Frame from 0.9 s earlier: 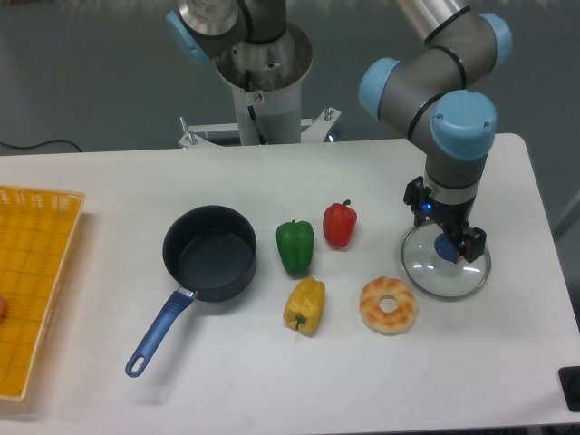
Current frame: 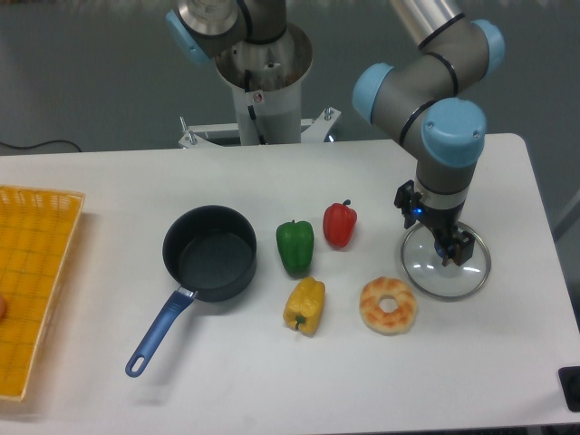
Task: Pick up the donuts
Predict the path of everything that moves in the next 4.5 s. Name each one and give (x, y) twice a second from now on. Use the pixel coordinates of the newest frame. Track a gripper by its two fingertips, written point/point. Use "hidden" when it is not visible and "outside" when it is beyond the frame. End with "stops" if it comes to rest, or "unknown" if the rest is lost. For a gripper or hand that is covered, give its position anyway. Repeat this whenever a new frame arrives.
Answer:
glazed ring donut: (388, 305) (388, 305) (388, 305) (388, 305) (388, 306) (388, 306) (387, 306) (383, 293) (372, 278) (355, 270)
gripper: (446, 260)/(411, 225) (436, 275)/(399, 243) (433, 298)/(394, 269) (439, 309)/(397, 285) (430, 320)/(389, 299) (417, 319)/(391, 304) (405, 310)/(402, 309) (404, 301)/(402, 300) (393, 280)/(390, 278) (371, 273)/(369, 271)

